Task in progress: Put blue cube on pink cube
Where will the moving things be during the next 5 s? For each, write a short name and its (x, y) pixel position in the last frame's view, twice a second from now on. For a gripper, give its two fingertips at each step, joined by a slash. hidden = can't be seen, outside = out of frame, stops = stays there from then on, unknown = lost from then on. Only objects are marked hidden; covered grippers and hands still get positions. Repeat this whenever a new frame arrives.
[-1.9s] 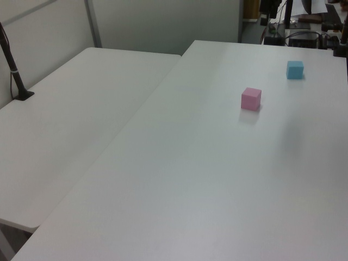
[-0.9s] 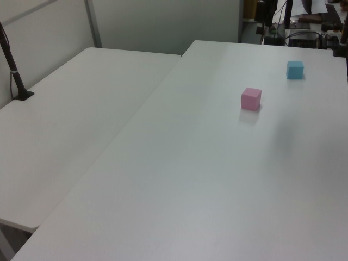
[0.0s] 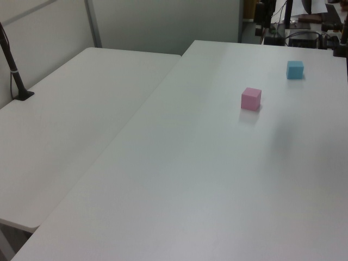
gripper: (266, 29)/(258, 37) (263, 34)/(256, 42) (263, 34)/(256, 42) (263, 34)/(256, 42) (263, 34)/(256, 42) (265, 33)/(258, 42) (275, 25)/(270, 36) (288, 36)/(288, 45) (285, 52)/(287, 62) (295, 52)/(297, 62) (294, 64)/(296, 74)

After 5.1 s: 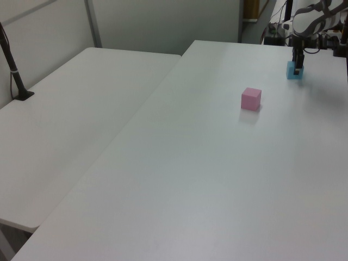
blue cube: (295, 70) (297, 68) (298, 50) (284, 32) (268, 35) (256, 53) (254, 73) (255, 82) (254, 85) stops
gripper: (294, 65)/(296, 75) (296, 65)/(297, 71) (298, 49)/(298, 54) (286, 28)/(284, 31) (270, 32)/(265, 35) (255, 49)/(249, 54) (256, 71)/(252, 77) (258, 79)/(254, 85) (255, 82)/(251, 89) (256, 78)/(247, 88) (265, 43)/(254, 53)

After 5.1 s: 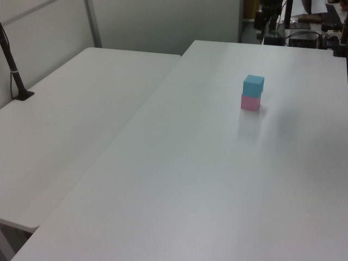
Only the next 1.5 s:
gripper: (271, 31)/(260, 40) (277, 18)/(267, 28) (270, 22)/(266, 33) (269, 23)/(265, 35)

